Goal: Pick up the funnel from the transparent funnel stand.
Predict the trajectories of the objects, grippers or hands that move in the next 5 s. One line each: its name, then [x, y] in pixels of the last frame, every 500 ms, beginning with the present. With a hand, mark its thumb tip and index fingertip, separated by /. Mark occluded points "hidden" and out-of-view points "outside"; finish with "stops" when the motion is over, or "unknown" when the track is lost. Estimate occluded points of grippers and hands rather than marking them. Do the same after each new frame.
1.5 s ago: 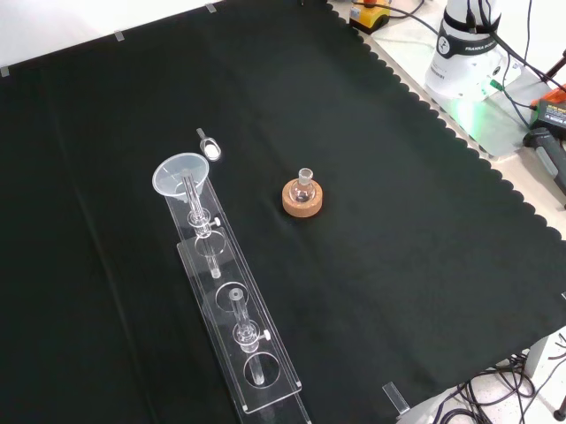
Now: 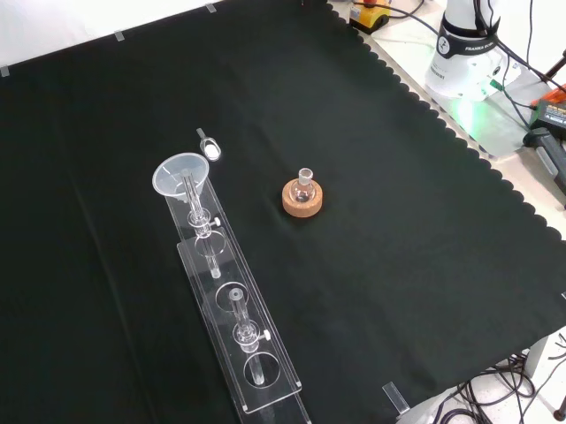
translucent plastic funnel: [182, 180] [182, 180] [182, 180] [182, 180] [182, 180] [187, 179] [198, 176] [209, 173] [211, 160] [227, 123] [245, 64]
transparent acrylic funnel stand: [233, 304] [233, 304] [233, 304] [233, 304] [233, 304] [235, 303] [241, 302] [247, 301] [242, 302] stops
glass dropping funnel with stopcock: [201, 222] [201, 222] [201, 222] [201, 222] [201, 222] [205, 221] [216, 219] [226, 218] stops
white and black robot hand: outside [281, 19]/[209, 9] [242, 73]/[164, 66] [203, 111]/[123, 106] [208, 139]/[127, 141] [214, 162]/[136, 167] [222, 176]/[155, 182] [230, 191]/[173, 196] [230, 192]/[180, 178] [236, 162]/[188, 131] [248, 102]/[203, 72]

